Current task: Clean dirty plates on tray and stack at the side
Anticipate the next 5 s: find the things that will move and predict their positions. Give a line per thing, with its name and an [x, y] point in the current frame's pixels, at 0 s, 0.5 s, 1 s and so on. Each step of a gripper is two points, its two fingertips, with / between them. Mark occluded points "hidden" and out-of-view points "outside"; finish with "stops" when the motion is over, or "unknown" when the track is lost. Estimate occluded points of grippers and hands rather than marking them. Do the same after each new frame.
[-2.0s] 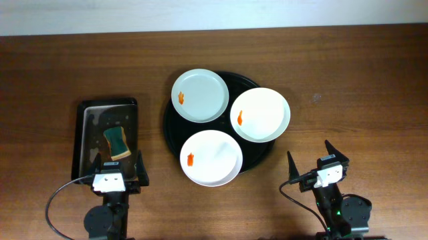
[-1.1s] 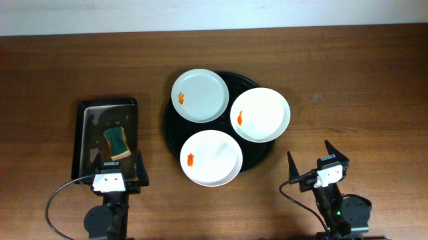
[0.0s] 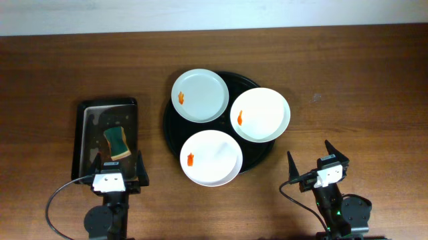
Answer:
robot's left gripper: [102, 154]/[139, 152] [102, 154]/[139, 152] [101, 154]/[138, 152] [98, 142]/[139, 145] [105, 113]/[144, 119] [134, 123]/[162, 129] [99, 145]/[125, 137] [101, 142]/[112, 137] [112, 139]/[112, 139] [110, 148]/[118, 145] [95, 138]/[114, 132]
robot's right gripper: [290, 153]/[324, 142] [290, 153]/[324, 142] [290, 153]/[324, 142] [289, 156]/[324, 140] [288, 125]/[321, 113] [276, 129]/[302, 126] [238, 135]/[253, 130] [247, 126]/[262, 121] stops

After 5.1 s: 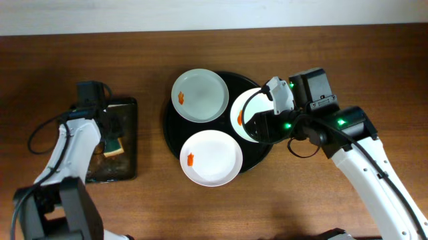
green and yellow sponge: [112, 141] [109, 140] hidden hidden [109, 137] [107, 137] [105, 133] [104, 128] [117, 115] [169, 81] [188, 98]
robot's left gripper: [96, 138]/[115, 132] [108, 138]/[108, 138] [98, 143]/[117, 137] [100, 147]/[115, 142] [101, 132]/[116, 128] [109, 136]/[109, 136] [105, 128]/[105, 128] [102, 120]/[102, 120] [105, 114]/[105, 114] [178, 80]/[178, 80] [189, 92]/[189, 92]
robot's right gripper: [247, 127]/[263, 123] [247, 127]/[263, 123] [247, 127]/[263, 123] [247, 127]/[263, 123] [247, 126]/[263, 122] [247, 127]/[263, 123] [248, 128]/[263, 124] [248, 129]/[264, 125] [248, 130]/[264, 126] [232, 87]/[247, 84] [222, 102]/[233, 100]

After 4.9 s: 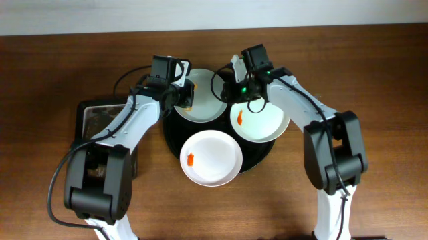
green and yellow sponge: [187, 97] [194, 100] [202, 103] [198, 103] [188, 100] [179, 101] [185, 109] [186, 111] [186, 111] stops
light grey plate: [200, 95] [203, 98] [205, 101] [209, 101] [211, 100] [215, 92] [220, 78] [223, 78] [283, 81] [301, 93] [309, 107]
pale greenish-white plate: [260, 115] [260, 122] [259, 129] [259, 132] [258, 134] stops
white plate: [211, 158] [209, 157] [206, 156] [203, 155] stops
robot's left gripper: [189, 92]/[189, 92] [189, 93]/[189, 93] [203, 98]/[203, 98] [208, 101]/[208, 101] [185, 99]/[185, 99] [190, 97]/[190, 97] [190, 106]/[190, 106] [190, 106]/[190, 106] [190, 106]/[190, 106] [193, 107]/[193, 107] [192, 102]/[192, 102]
robot's right gripper: [222, 97]/[234, 95] [220, 99]/[226, 98] [232, 97]/[232, 97] [239, 99]/[239, 99] [238, 100]/[238, 100] [255, 81]/[255, 81] [250, 69]/[250, 69] [244, 68]/[244, 68] [303, 80]/[303, 80] [340, 128]/[341, 129] [338, 109]/[338, 109]

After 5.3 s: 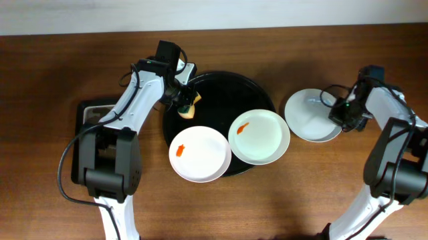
green and yellow sponge: [189, 107] [187, 102] [108, 124] [114, 145] [117, 147] [119, 146] [118, 143] [118, 142] [118, 142] [118, 143] [139, 137]
light grey plate: [314, 115] [342, 122] stops
pale greenish-white plate: [259, 137] [259, 137] [259, 137] [259, 137] [259, 137] [259, 137] [259, 137] [253, 130] [245, 121] [240, 115] [240, 115]
white plate: [200, 154] [200, 154] [200, 154] [200, 154] [200, 154] [200, 154] [200, 154] [197, 152] [193, 150] stops
robot's left gripper: [192, 102]/[192, 102] [191, 97]/[191, 97] [109, 116]/[109, 116] [112, 144]/[121, 142] [119, 144]/[119, 144] [113, 147]/[125, 143] [118, 143]/[118, 143] [118, 142]/[118, 142] [118, 142]/[118, 142] [113, 142]/[122, 139] [119, 139]/[119, 139]
robot's right gripper: [337, 124]/[337, 124] [351, 95]/[363, 104] [262, 115]/[279, 112] [261, 114]/[278, 112] [261, 114]/[278, 111] [261, 114]/[278, 112] [258, 136]/[272, 134] [280, 149]/[290, 151] [280, 112]/[280, 112] [268, 115]/[268, 115] [268, 115]/[268, 115]

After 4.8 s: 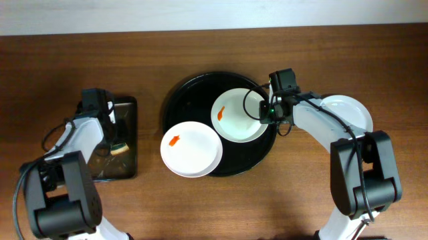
green and yellow sponge: [118, 145] [169, 125] [219, 105] [223, 100] [216, 99] [208, 99] [199, 99] [199, 99] [199, 101] [198, 103] [197, 105]
pale greenish-white plate: [240, 115] [240, 115] [240, 115] [241, 116] [241, 118] [245, 116] [255, 108] [251, 97] [294, 99] [340, 101] [342, 121]
robot's left gripper: [116, 139]/[120, 138] [116, 102]/[116, 102] [223, 95]/[223, 95] [230, 111]/[230, 111] [213, 101]/[213, 101] [210, 94]/[210, 94] [202, 95]/[202, 95] [202, 95]/[202, 95] [201, 97]/[201, 97] [201, 99]/[201, 99] [200, 101]/[200, 101]
robot's right gripper: [268, 115]/[268, 115] [268, 115]/[268, 115] [268, 115]/[268, 115] [268, 116]/[268, 116] [267, 117]/[267, 117] [278, 109]/[278, 109] [279, 93]/[279, 93] [273, 91]/[273, 91] [290, 100]/[290, 100] [373, 115]/[373, 115] [362, 128]/[372, 137]

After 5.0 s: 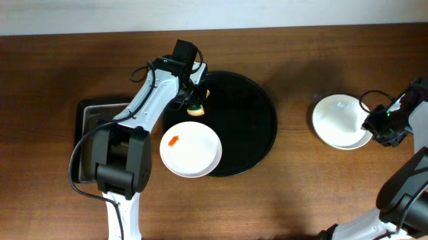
green and yellow sponge: [197, 105] [175, 105] [110, 134] [108, 148] [108, 148] [109, 148] [108, 144] [108, 141] [110, 142] [109, 140] [107, 135]
white plate: [191, 149] [191, 149] [191, 149] [191, 149] [203, 134] [213, 124] stops
robot's left gripper: [200, 101]/[200, 101] [176, 99]/[176, 99] [103, 138]/[103, 138] [106, 143]/[106, 143] [106, 143]/[106, 143] [107, 144]/[107, 144] [111, 146]/[111, 146] [104, 137]/[115, 134] [108, 136]/[109, 135] [114, 146]/[114, 146] [112, 136]/[112, 136]
robot's right gripper: [362, 128]/[372, 137] [273, 114]/[288, 113] [233, 128]/[247, 125] [215, 147]/[228, 145] [223, 142]/[224, 142] [241, 116]/[253, 108] [228, 121]/[243, 116] stops

